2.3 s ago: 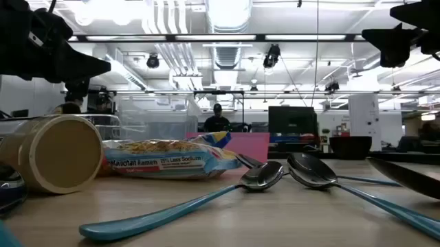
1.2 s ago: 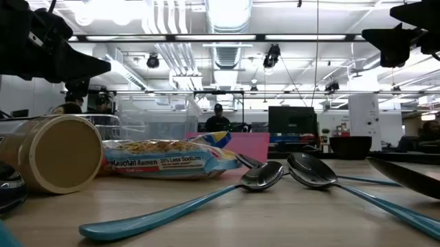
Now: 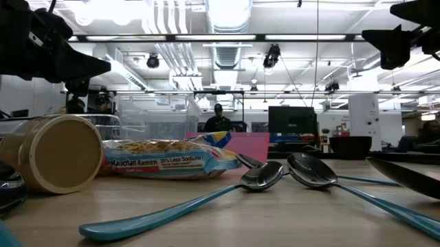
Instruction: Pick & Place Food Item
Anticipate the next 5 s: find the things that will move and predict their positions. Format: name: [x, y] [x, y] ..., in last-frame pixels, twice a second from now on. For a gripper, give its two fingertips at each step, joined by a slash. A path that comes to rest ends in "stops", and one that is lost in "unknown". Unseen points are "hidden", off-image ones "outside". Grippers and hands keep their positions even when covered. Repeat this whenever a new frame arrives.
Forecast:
robot's right gripper: [395, 8]/[367, 31] outside outside outside [267, 26]/[275, 45] [239, 55]/[254, 75] [229, 89]/[247, 110] [217, 113]/[235, 134] [207, 130]/[225, 150] [198, 124]/[215, 142] [194, 130]/[212, 147]

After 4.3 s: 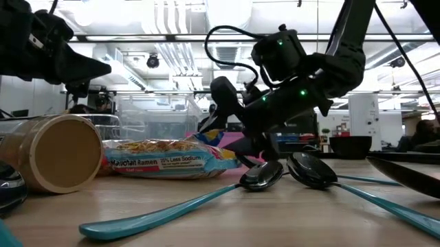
dark blue and yellow ramen packet: [193, 150] [192, 151] [192, 151] [193, 150] [196, 145] [216, 124] [236, 84] [234, 98] [238, 120] [229, 135] [228, 142]
robot's right gripper: [200, 127]/[218, 146] [195, 129]/[214, 146] [199, 136]/[209, 146] [204, 142]/[205, 143] [206, 133]/[206, 133] [220, 96]/[220, 96] [242, 55]/[242, 55] [242, 81]/[242, 81] [233, 107]/[233, 107] [231, 118]/[233, 120] [227, 112]/[237, 120]

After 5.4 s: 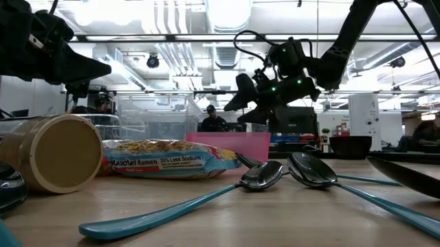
light blue Maruchan ramen packet: [170, 159] [170, 159] [170, 159] [170, 159] [170, 159] [171, 159] [171, 159] [173, 155] [187, 143] [202, 127] [218, 94]
robot's right gripper: [224, 108]/[236, 119] [219, 96]/[226, 109] [229, 73]/[228, 88] [225, 99]/[219, 110] [227, 140]/[221, 146] [227, 158]/[221, 162] [225, 160]/[222, 162] [221, 160]/[221, 160] [216, 134]/[216, 134] [225, 96]/[225, 96] [234, 59]/[234, 59]

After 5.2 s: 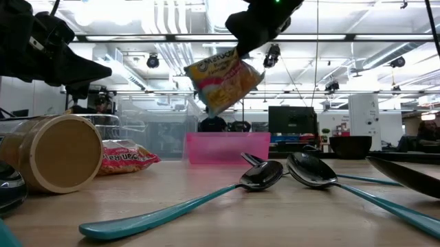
light blue Maruchan ramen packet: [224, 81] [230, 99] [224, 117] [228, 127] [230, 135] [226, 138] [227, 146] stops
robot's right gripper: [239, 52]/[239, 52] [241, 78]/[241, 78] [240, 102]/[240, 102] [248, 121]/[248, 121] [245, 119]/[247, 120] [241, 118]/[251, 121] [255, 125]/[265, 126] [240, 111]/[251, 113] [211, 68]/[213, 79] [191, 80]/[195, 92] [152, 117]/[161, 126]

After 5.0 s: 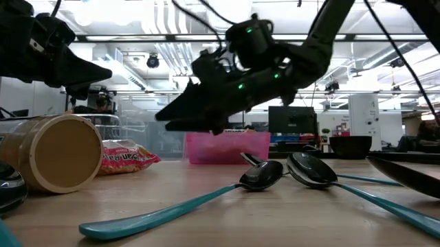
red ramen packet: [115, 158] [115, 158] [114, 157] [113, 156] [118, 156] [155, 156] [200, 150] [214, 137] [232, 123] [243, 92] [236, 89]
robot's right gripper: [154, 115]/[163, 124] [135, 142]/[147, 147] [141, 158]/[153, 162] [151, 162]/[153, 163] [154, 165]/[154, 165] [208, 158]/[209, 158] [226, 133]/[226, 133] [231, 112]/[231, 112] [241, 81]/[241, 81] [251, 52]/[251, 52] [240, 61]/[240, 61]

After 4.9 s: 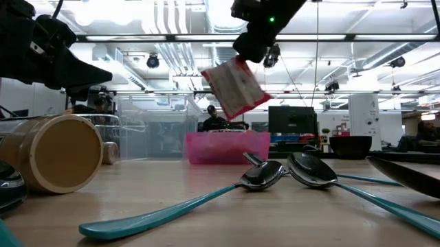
red ramen packet: [236, 87] [236, 102] [229, 119] [227, 114] [223, 108] [229, 120] [229, 134] stops
robot's right gripper: [241, 59]/[242, 59] [237, 79]/[238, 79] [233, 98]/[233, 98] [230, 88]/[230, 88] [226, 80]/[226, 80] [232, 101]/[232, 101] [232, 122]/[233, 122] [230, 120]/[236, 123] [237, 107]/[246, 111] [232, 62]/[238, 69] [254, 38]/[255, 48]

